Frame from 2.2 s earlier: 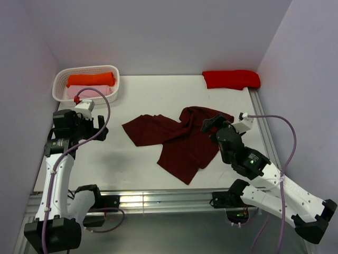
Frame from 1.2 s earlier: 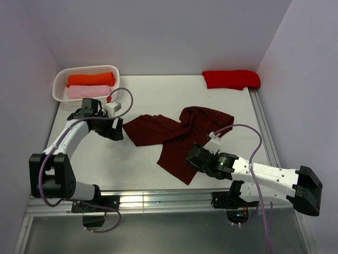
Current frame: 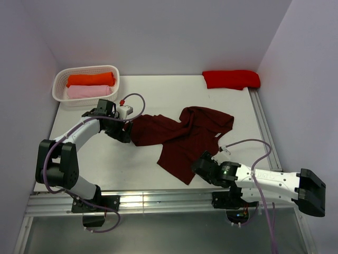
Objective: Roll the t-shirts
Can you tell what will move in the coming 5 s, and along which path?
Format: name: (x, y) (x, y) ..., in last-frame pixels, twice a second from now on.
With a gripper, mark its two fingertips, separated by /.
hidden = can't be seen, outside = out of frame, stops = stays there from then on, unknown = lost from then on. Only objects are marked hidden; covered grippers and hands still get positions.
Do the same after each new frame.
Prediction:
dark red t-shirt: (181, 138) (181, 138) (183, 137) (188, 138) (190, 139) (190, 139) (190, 139) (190, 139) (190, 139) (189, 138) (185, 134)
robot's left gripper: (119, 136)/(130, 141) (119, 136)/(130, 141) (119, 136)/(129, 142) (125, 137)/(133, 144) (144, 149)/(149, 159) (152, 157)/(155, 166) (154, 154)/(158, 164) (154, 148)/(158, 159) (161, 133)/(167, 144) (164, 131)/(169, 140) (159, 106)/(159, 106)
robot's right gripper: (192, 164)/(203, 173) (193, 160)/(200, 168) (200, 160)/(200, 160) (213, 140)/(213, 140) (213, 142)/(213, 142) (211, 142)/(211, 142) (211, 143)/(211, 143) (212, 143)/(212, 143) (211, 144)/(211, 144) (211, 144)/(211, 144) (221, 141)/(221, 141)

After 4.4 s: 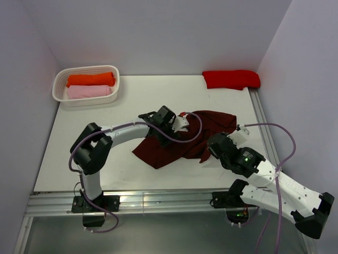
dark red t-shirt: (190, 139) (186, 135) (183, 132) (180, 129) (180, 129) (180, 129) (179, 128) (178, 124) stops
robot's left gripper: (162, 132)/(168, 143) (164, 126)/(164, 126) (140, 86)/(140, 86) (134, 93)/(145, 99) (133, 122)/(141, 126) (143, 129)/(148, 132) (138, 114)/(138, 114) (131, 105)/(131, 105) (132, 106)/(137, 108) (125, 111)/(133, 114) (131, 125)/(139, 128)
robot's right gripper: (211, 144)/(211, 144) (214, 143)/(214, 143) (240, 134)/(240, 134) (235, 135)/(235, 135) (227, 131)/(227, 131) (225, 133)/(225, 133) (230, 132)/(230, 132) (238, 132)/(238, 132) (232, 134)/(232, 134) (228, 134)/(228, 134) (226, 134)/(226, 134)

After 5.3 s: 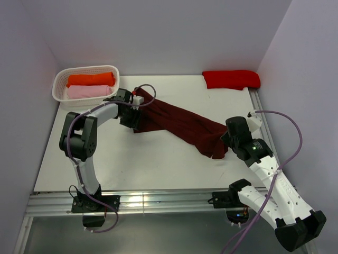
dark red t-shirt: (178, 122) (176, 121) (174, 121) (203, 131) (207, 141) (207, 143) (206, 143) (206, 143) (205, 138) (193, 133) (171, 137)
robot's left gripper: (132, 127)/(139, 129) (134, 127)/(134, 127) (117, 101)/(117, 101) (101, 94)/(101, 94) (144, 146)/(146, 150) (161, 164)/(163, 173) (168, 162)/(170, 171) (169, 165)/(170, 167) (157, 134)/(157, 134) (106, 96)/(106, 96) (112, 91)/(112, 91)
robot's right gripper: (226, 135)/(226, 135) (226, 133)/(226, 133) (230, 120)/(230, 120) (249, 104)/(249, 104) (230, 116)/(230, 116) (227, 119)/(227, 119) (226, 121)/(226, 121) (226, 122)/(226, 122) (229, 120)/(229, 120) (240, 110)/(240, 110) (226, 96)/(226, 96)

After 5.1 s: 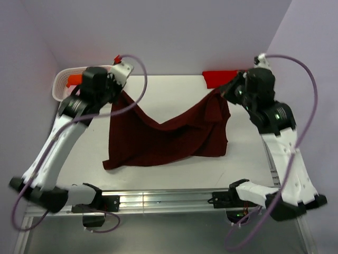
dark red t-shirt: (166, 138) (162, 93) (159, 65) (161, 57) (162, 51) (165, 57) (168, 92) (165, 117) (164, 122) (164, 121) (166, 118)
robot's left gripper: (117, 88)/(117, 88) (102, 54)/(102, 54) (84, 38)/(84, 38) (84, 29)/(84, 29) (81, 13)/(81, 13) (91, 37)/(91, 37) (98, 93)/(98, 93) (101, 141)/(101, 141) (99, 154)/(99, 154) (100, 135)/(100, 135) (104, 122)/(104, 122)
robot's right gripper: (221, 87)/(221, 87) (206, 41)/(206, 41) (220, 29)/(220, 29) (224, 10)/(224, 10) (221, 3)/(221, 3) (226, 36)/(226, 36) (224, 106)/(224, 106) (218, 148)/(218, 148) (213, 160)/(213, 160) (215, 149)/(215, 149) (216, 136)/(216, 136)

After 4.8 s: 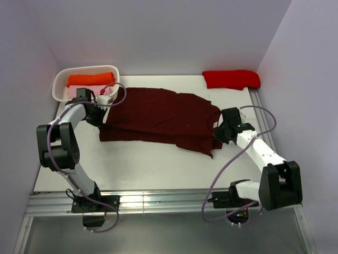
robot's left gripper: (102, 126)/(102, 126) (108, 118)/(108, 118) (105, 115)/(111, 118) (96, 118)/(106, 122) (99, 133)/(108, 136) stops
robot's right gripper: (216, 138)/(216, 138) (217, 137)/(217, 137) (218, 137)/(218, 137) (216, 131)/(219, 133) (217, 134)/(224, 139) (212, 155)/(218, 160) (212, 144)/(212, 144) (210, 118)/(210, 118) (210, 114)/(210, 114) (211, 112)/(211, 112) (213, 109)/(213, 109)

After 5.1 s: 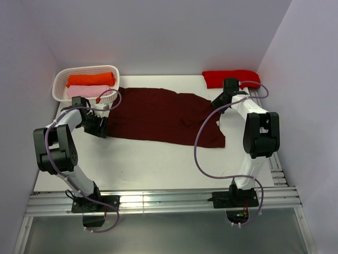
robot's left gripper: (99, 134)/(106, 137) (99, 134)/(106, 137) (99, 135)/(106, 137) (99, 135)/(106, 137) (99, 135)/(106, 137) (98, 134)/(106, 137) (99, 126)/(108, 130) (101, 131)/(111, 133) (102, 134)/(111, 135) (104, 133)/(109, 133) (107, 133)/(107, 133)
robot's right gripper: (212, 107)/(214, 110) (198, 110)/(204, 115) (186, 121)/(191, 125) (186, 123)/(189, 126) (183, 113)/(185, 115) (186, 104)/(190, 106) (204, 131)/(210, 136) (209, 147)/(216, 156) (210, 144)/(217, 155) (214, 142)/(220, 152) (218, 148)/(218, 148)

